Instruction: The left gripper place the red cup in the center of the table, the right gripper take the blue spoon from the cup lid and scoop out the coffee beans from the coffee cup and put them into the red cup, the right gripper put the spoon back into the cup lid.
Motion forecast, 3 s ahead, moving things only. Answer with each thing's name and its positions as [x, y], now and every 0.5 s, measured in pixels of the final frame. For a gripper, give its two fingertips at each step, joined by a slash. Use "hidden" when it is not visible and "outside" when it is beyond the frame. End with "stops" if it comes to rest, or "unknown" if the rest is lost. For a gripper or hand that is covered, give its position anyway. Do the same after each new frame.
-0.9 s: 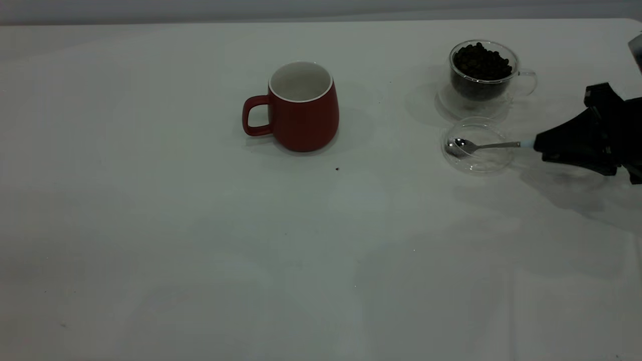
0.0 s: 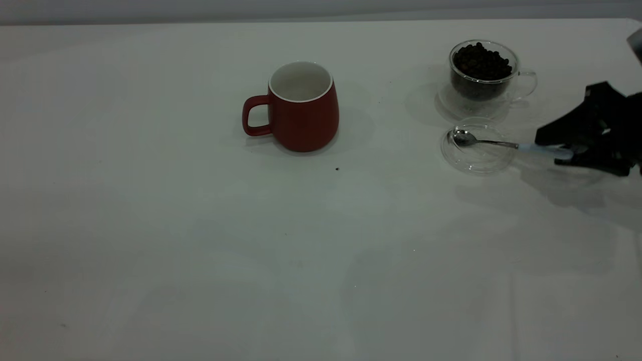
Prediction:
robot's right gripper: [547, 136]/[565, 156] [563, 109]/[586, 128] outside outside outside outside outside

